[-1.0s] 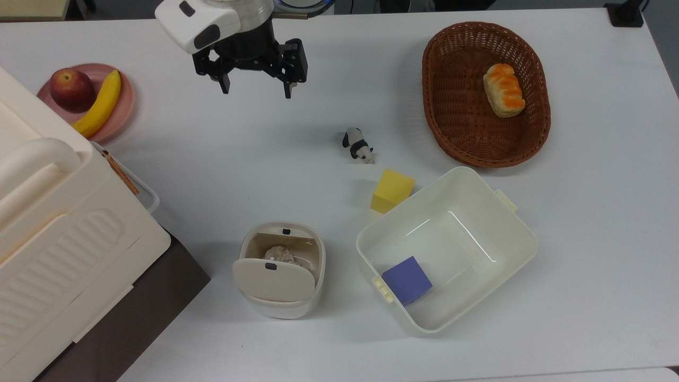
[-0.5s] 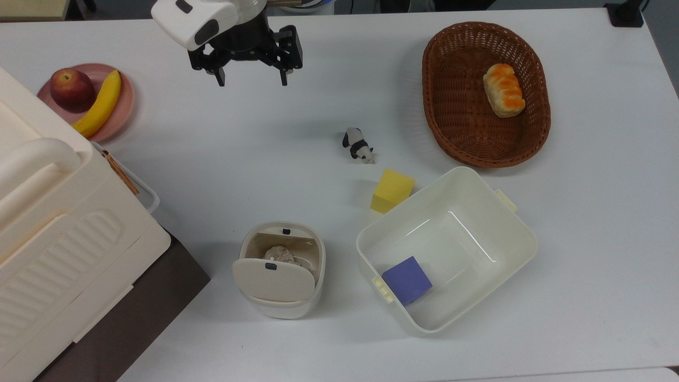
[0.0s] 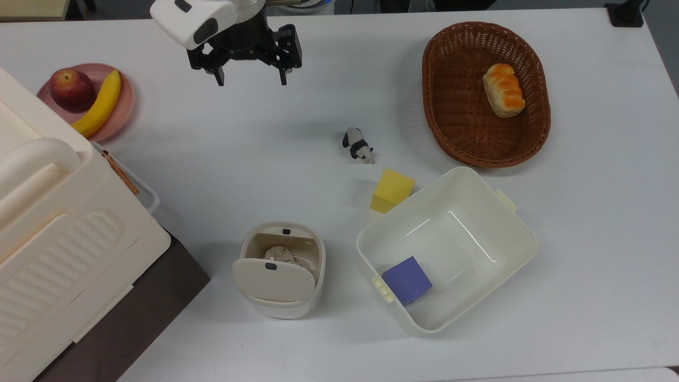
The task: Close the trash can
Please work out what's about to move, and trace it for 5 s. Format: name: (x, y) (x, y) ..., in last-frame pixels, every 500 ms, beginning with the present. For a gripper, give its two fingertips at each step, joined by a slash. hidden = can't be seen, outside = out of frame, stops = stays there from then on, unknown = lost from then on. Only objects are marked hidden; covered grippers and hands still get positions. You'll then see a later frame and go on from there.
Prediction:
gripper: (225, 82)/(282, 82) (228, 87)/(276, 86) (259, 124)/(264, 123) (249, 187)/(252, 187) (251, 241)/(256, 242) (252, 254)/(257, 255) (262, 272)/(267, 273) (266, 268)/(270, 269) (273, 255)/(277, 256) (278, 254)/(282, 255) (272, 232)/(277, 233)

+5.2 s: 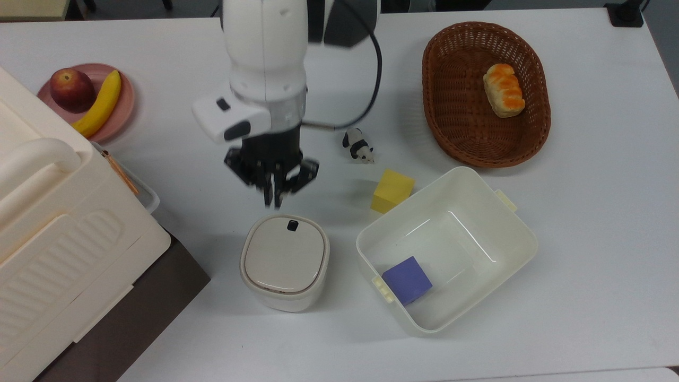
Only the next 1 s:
gripper: (271, 203)/(279, 204) (261, 108)/(306, 110) (214, 59)/(273, 61)

